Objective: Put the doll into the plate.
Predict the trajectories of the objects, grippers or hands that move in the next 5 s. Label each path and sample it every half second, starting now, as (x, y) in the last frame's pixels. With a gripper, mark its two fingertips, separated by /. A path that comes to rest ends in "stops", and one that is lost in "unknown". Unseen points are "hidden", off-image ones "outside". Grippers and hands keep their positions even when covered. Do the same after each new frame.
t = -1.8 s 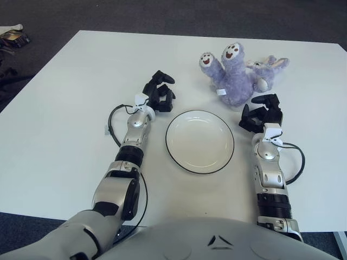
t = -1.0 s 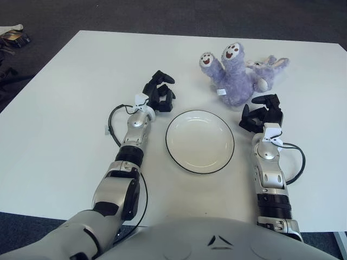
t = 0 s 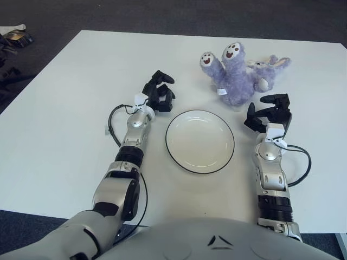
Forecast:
right gripper: (252, 103)/(261, 100) (251, 98)/(267, 95) (250, 99)/(276, 88) (248, 106)/(282, 85) (248, 102)/(286, 74) (252, 99)/(286, 64) (256, 99)/(282, 61) (260, 98)/(278, 59) (268, 94)/(283, 59) (279, 90)/(295, 59) (289, 88)/(307, 57)

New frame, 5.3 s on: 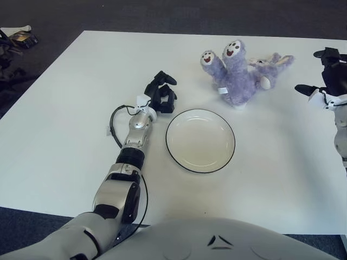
right gripper: (296, 87)/(314, 55) (286, 88)/(298, 53) (277, 89)/(283, 51) (269, 91)/(268, 51) (265, 99)/(256, 59) (262, 101)/(250, 61) (257, 101)/(247, 62) (255, 98)/(247, 62) (255, 95)/(246, 59) (253, 95)/(245, 59) (250, 96)/(245, 61)

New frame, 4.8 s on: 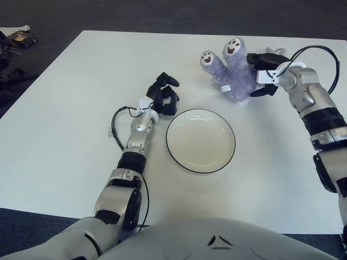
purple plush bunny doll: (241, 73) (241, 73) (238, 72) (238, 72) (240, 71) (239, 72) (234, 73) (228, 71) (226, 66) (223, 63) (218, 64)
left gripper: (173, 92)/(179, 86) (175, 93)/(179, 86) (176, 93)/(181, 86) (176, 93)/(181, 87) (176, 93)/(181, 87) (175, 93)/(180, 86) (175, 93)/(180, 86) (176, 93)/(181, 86) (175, 92)/(180, 85) (171, 89)/(176, 83) (167, 86)/(169, 80)
right gripper: (250, 95)/(245, 60) (249, 96)/(245, 62) (242, 97)/(240, 63) (240, 94)/(241, 63) (239, 93)/(243, 63) (238, 94)/(245, 64) (235, 96)/(244, 66) (229, 98)/(240, 66) (226, 96)/(235, 62) (223, 96)/(229, 58) (220, 99)/(222, 57)

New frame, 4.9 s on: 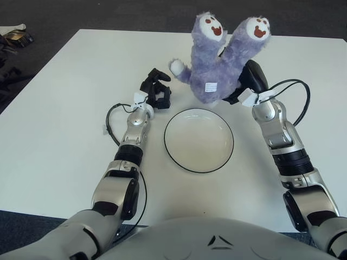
purple plush bunny doll: (220, 63) (214, 67) (209, 74) (206, 81) (205, 89) (207, 93) (209, 98) (208, 102) (207, 103) (205, 103) (202, 108)
left gripper: (168, 87)/(170, 80) (164, 83)/(165, 77) (163, 83)/(164, 77) (162, 82)/(163, 76) (160, 81)/(162, 75) (160, 80)/(161, 74) stops
right gripper: (221, 97)/(223, 56) (217, 103)/(217, 60) (214, 110)/(212, 67) (213, 118)/(208, 74) (214, 125)/(207, 81) (217, 130)/(209, 85) (219, 135)/(211, 89) (221, 136)/(209, 90) (223, 140)/(212, 94) (223, 144)/(212, 97) (226, 146)/(212, 97)

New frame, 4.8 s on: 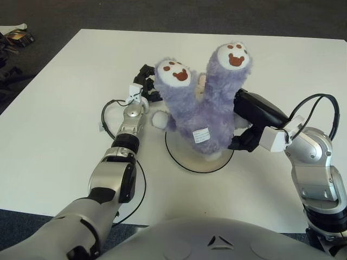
purple plush bunny doll: (203, 103) (200, 114) (197, 124) (194, 134) stops
left gripper: (159, 78)/(161, 73) (159, 78)/(161, 73) (159, 78)/(160, 73) (159, 77)/(160, 73) (158, 76)/(160, 73) (159, 77)/(160, 73) (160, 77)/(162, 73) (161, 78)/(163, 73) (162, 79)/(164, 75) (163, 81)/(166, 76) (164, 82)/(167, 77)
right gripper: (222, 146)/(210, 97) (231, 146)/(214, 97) (240, 145)/(217, 96) (249, 145)/(220, 95) (258, 135)/(229, 85) (263, 121)/(240, 75) (264, 109)/(249, 70) (266, 95)/(256, 64) (263, 92)/(257, 74) (260, 89)/(259, 84) (261, 86)/(261, 87)

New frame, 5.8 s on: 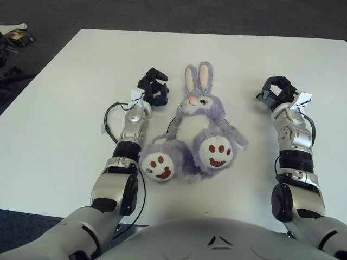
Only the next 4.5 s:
right gripper: (266, 82)/(267, 83) (265, 83)/(266, 82) (259, 90)/(262, 90) (264, 91)/(266, 92) (277, 87)/(279, 86) (286, 84)/(288, 84) (284, 84)/(286, 84) (273, 86)/(276, 86) (265, 91)/(267, 91) (263, 95)/(264, 94)

